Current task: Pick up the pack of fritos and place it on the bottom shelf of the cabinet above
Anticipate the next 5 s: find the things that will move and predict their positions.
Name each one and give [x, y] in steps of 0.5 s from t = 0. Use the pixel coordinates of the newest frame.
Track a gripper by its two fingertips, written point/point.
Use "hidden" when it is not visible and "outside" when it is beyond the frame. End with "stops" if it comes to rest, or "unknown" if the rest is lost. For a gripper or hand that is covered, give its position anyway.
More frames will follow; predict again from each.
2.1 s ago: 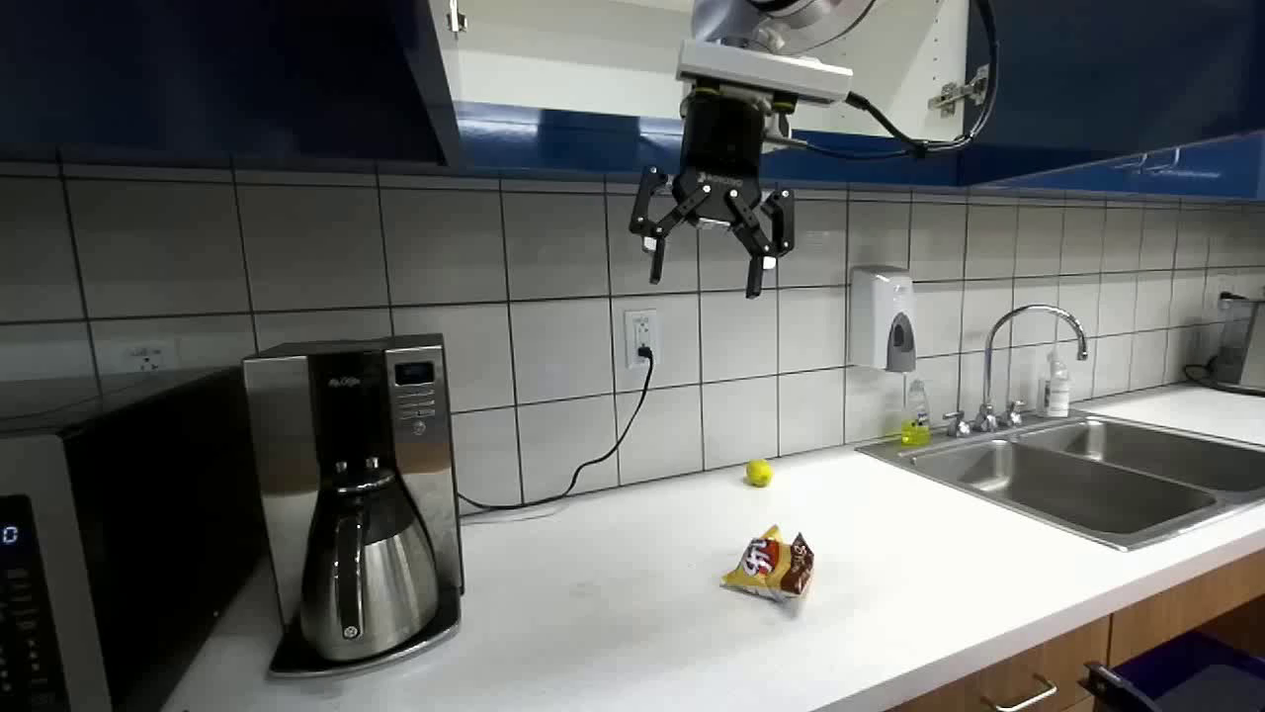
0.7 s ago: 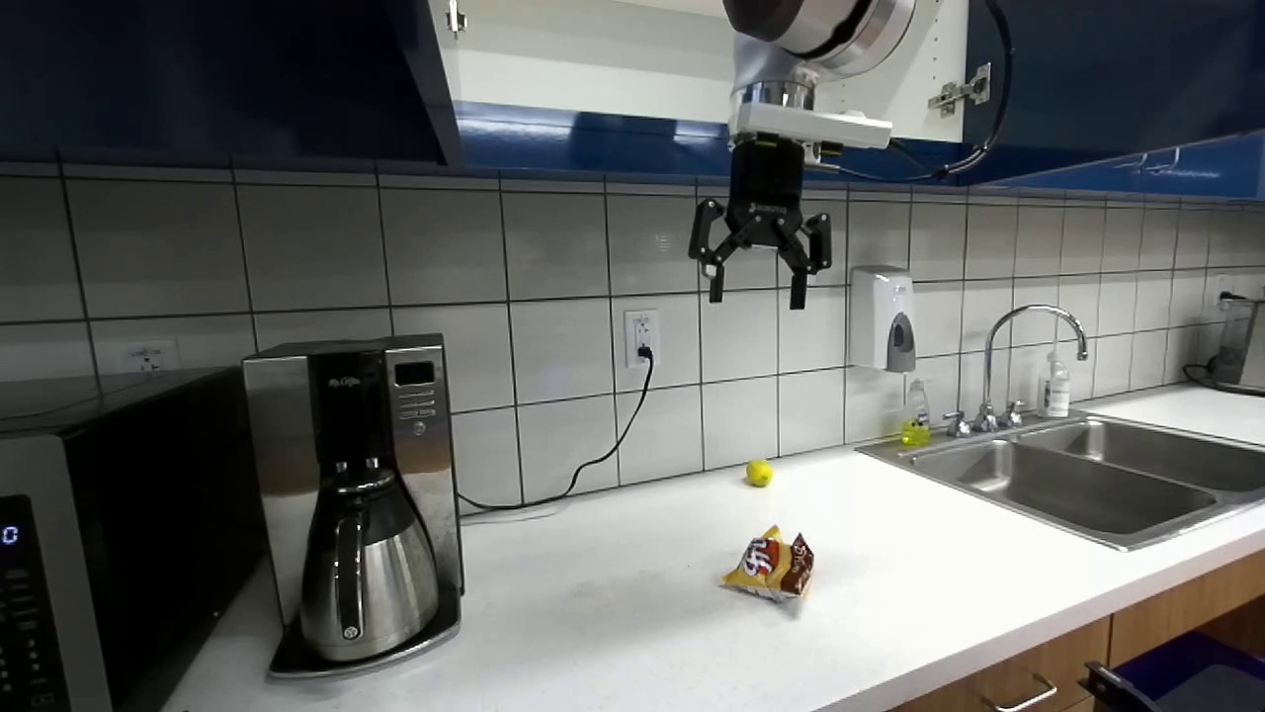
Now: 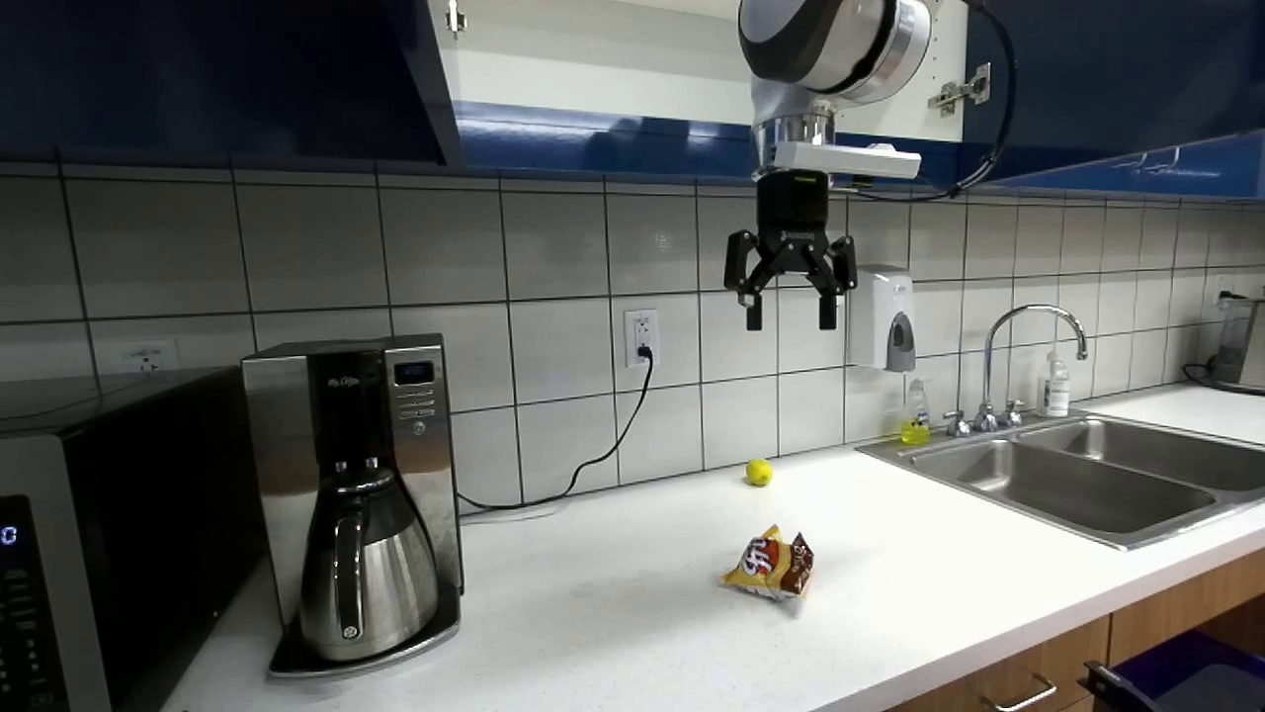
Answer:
gripper: [823, 330]/[758, 331] [816, 351]/[755, 358] [808, 390]/[749, 399] [809, 429]/[751, 439] [815, 473]/[759, 486] [809, 499]/[754, 513] [794, 511]/[742, 525] [787, 518]/[743, 537] [778, 525]/[740, 546] [783, 528]/[749, 553] [783, 535]/[750, 561]

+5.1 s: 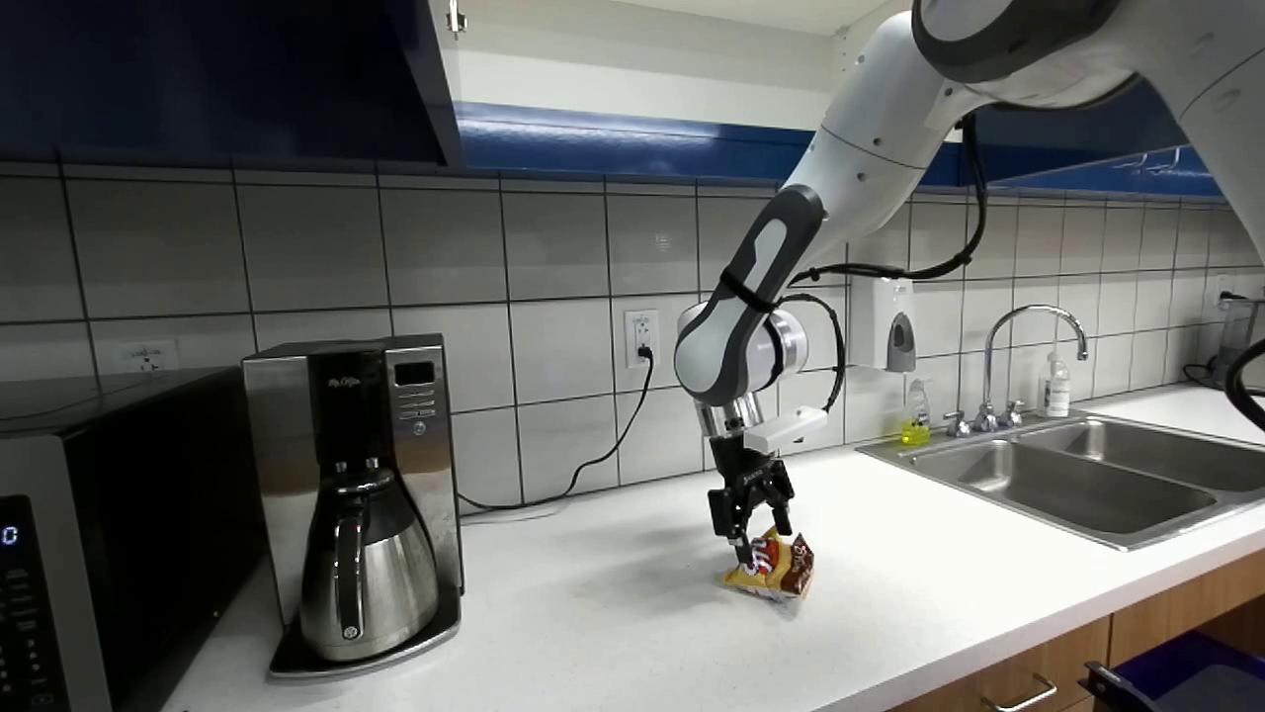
yellow and brown Fritos bag: [771, 568] [771, 568] [771, 568] [771, 568] [771, 568] [771, 568] [771, 568] [760, 570] [723, 560] [720, 537] [716, 515]
gripper: [783, 536]/[750, 562] [771, 538]/[743, 564] [771, 538]/[744, 565] [774, 537]/[747, 563] [777, 536]/[751, 563] [780, 541]/[756, 566] [779, 559]/[771, 567] [770, 566]/[770, 566] [729, 552]/[729, 552] [710, 523]/[709, 523] [715, 506]/[714, 506]

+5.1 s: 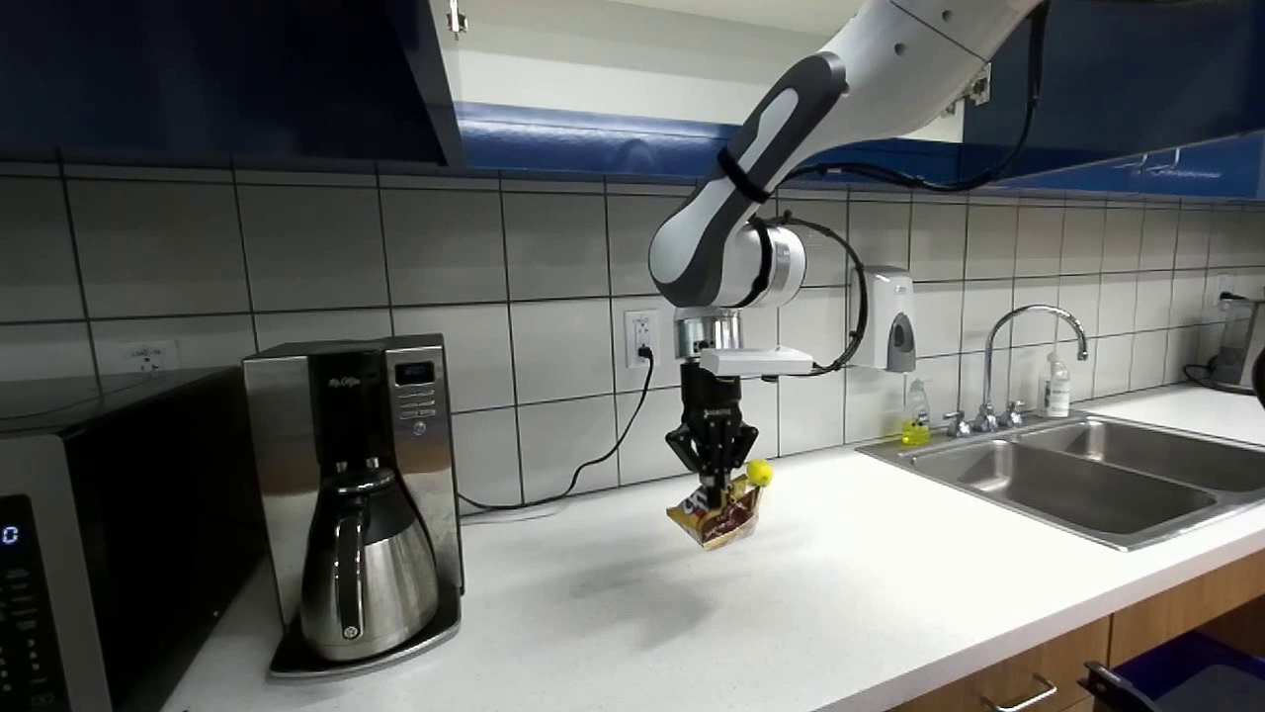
yellow and brown Fritos bag: [715, 512] [747, 495] [776, 467] [784, 364] [791, 261] [783, 150] [762, 66] [743, 51] [725, 70] [708, 89] [701, 100]
gripper: [717, 506]/[717, 506] [747, 502]/[746, 502] [778, 463]/[778, 464] [800, 380]/[799, 380] [798, 264]/[798, 264] [777, 129]/[776, 129] [759, 36]/[759, 36] [733, 22]/[733, 22] [706, 46]/[705, 45] [700, 74]/[699, 74] [696, 100]/[695, 100]

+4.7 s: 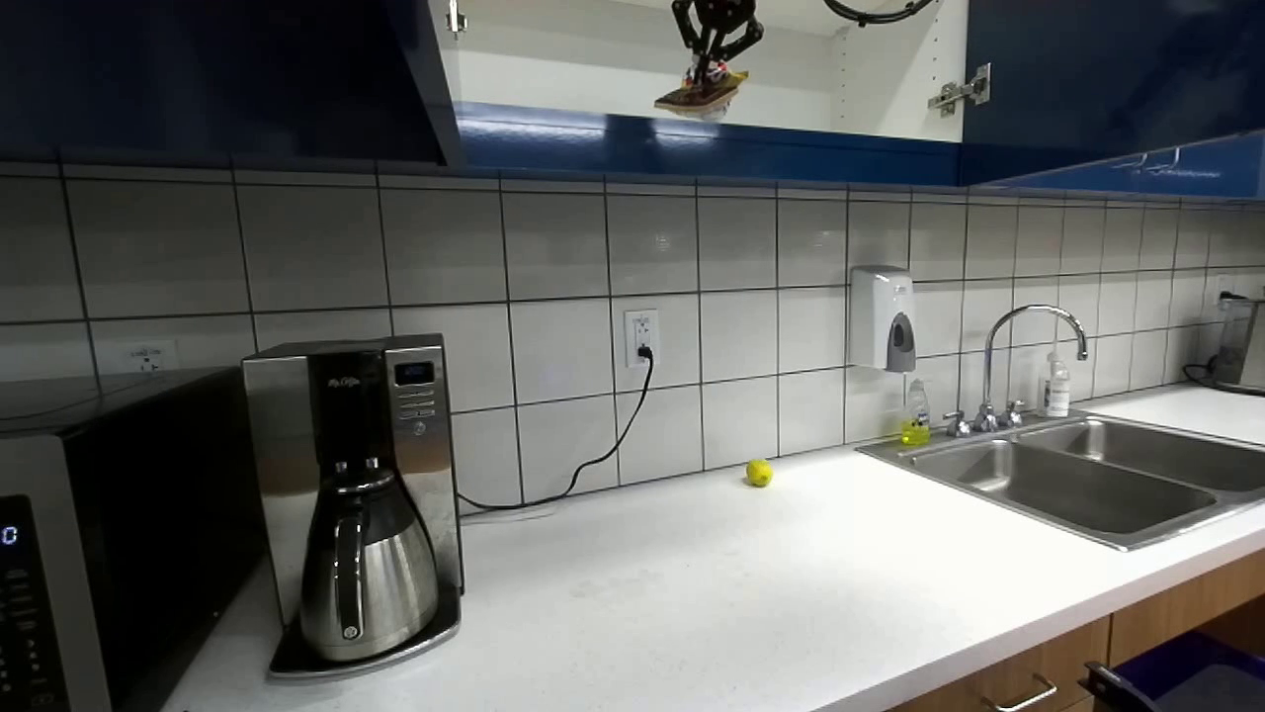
gripper: [699, 84]/[699, 84] [693, 104]/[693, 104] [699, 112]/[677, 105] [708, 93]/[658, 70] [725, 71]/[668, 47] [772, 69]/[703, 56] [795, 96]/[728, 88] [800, 164]/[742, 160] [819, 239]/[763, 241] [843, 297]/[788, 304] [871, 319]/[813, 327]

